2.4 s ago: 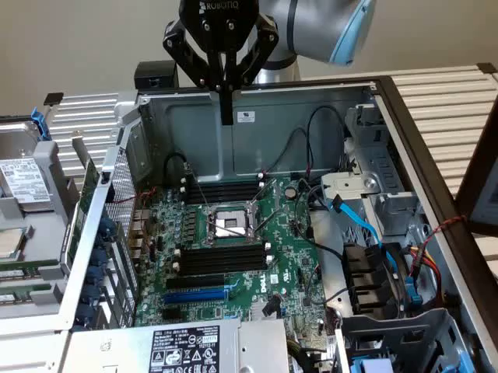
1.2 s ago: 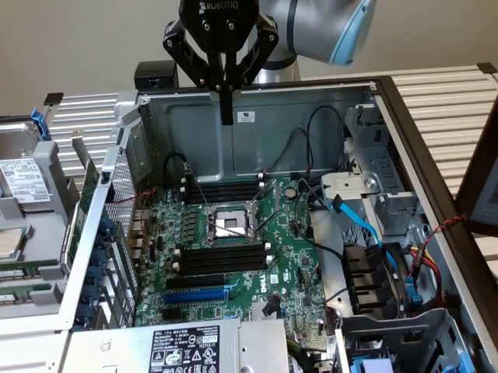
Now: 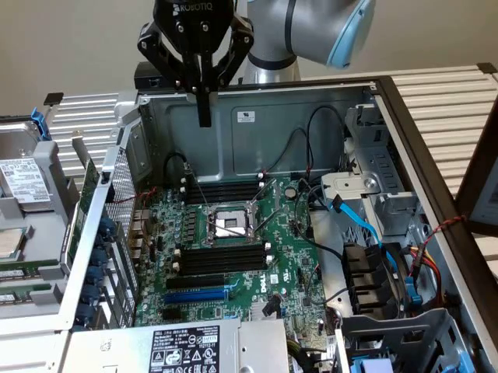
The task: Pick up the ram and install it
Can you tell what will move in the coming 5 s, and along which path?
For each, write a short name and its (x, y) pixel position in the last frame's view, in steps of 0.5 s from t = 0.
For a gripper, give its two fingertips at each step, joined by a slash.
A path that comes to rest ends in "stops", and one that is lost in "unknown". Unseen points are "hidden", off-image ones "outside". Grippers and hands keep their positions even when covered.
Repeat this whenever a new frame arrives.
black Robotiq gripper: (202, 126)/(209, 126) (186, 127)/(192, 127) (166, 129)/(172, 129) (147, 130)/(153, 130) (128, 132)/(134, 132) (109, 134)/(115, 134) (90, 136)/(96, 136) (74, 138)/(80, 138) (58, 139)/(64, 139) (42, 141)/(48, 141) (26, 143)/(33, 143)

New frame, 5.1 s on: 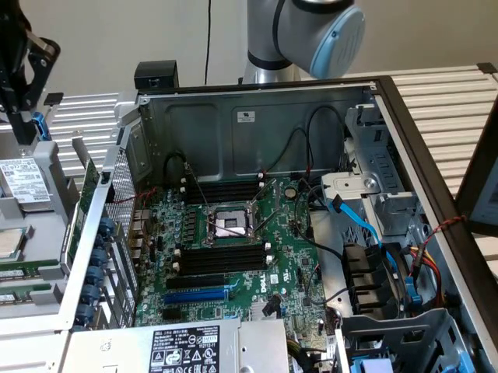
black Robotiq gripper: (23, 143)/(30, 143) (12, 145)/(18, 145) outside outside outside outside outside outside outside outside outside

